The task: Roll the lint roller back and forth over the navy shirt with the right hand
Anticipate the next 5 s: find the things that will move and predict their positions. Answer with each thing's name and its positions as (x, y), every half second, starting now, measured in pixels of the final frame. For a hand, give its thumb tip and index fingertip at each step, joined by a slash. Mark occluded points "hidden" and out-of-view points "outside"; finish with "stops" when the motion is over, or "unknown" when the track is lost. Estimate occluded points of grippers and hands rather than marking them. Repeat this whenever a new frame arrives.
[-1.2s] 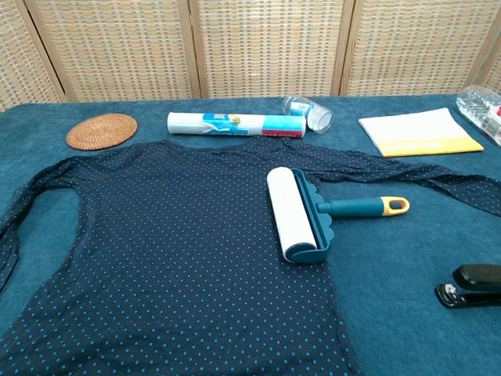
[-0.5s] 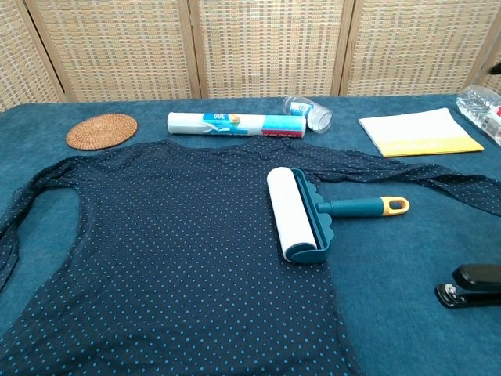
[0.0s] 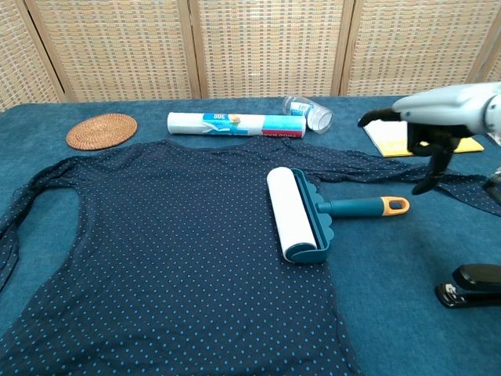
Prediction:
teal lint roller with white roll: (316, 212) (316, 212) (316, 212) (313, 207) (308, 191) (310, 171) (284, 194) (237, 237) (207, 271) (274, 201) (291, 183)
right five-fingered robot hand: (414, 193)/(359, 125) (379, 218)/(349, 188) (363, 219)/(346, 199) (357, 209)/(343, 192) (352, 178)/(338, 165) (348, 141)/(332, 135) (325, 164)/(308, 158) (278, 198)/(260, 191) (246, 224)/(227, 219) (305, 162)/(288, 156) (320, 146)/(303, 141)

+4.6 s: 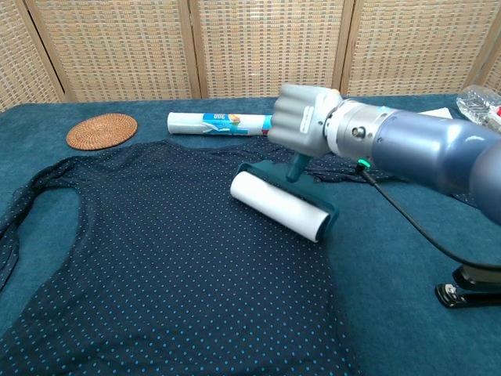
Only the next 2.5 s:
teal lint roller with white roll: (289, 186) (291, 183) (235, 246) (247, 234) (295, 198) (326, 182)
right five-fingered robot hand: (318, 149)/(301, 143) (321, 146)/(304, 140) (262, 211)/(244, 205) (275, 200)/(257, 193) (325, 166)/(308, 160) (382, 139)/(323, 109)

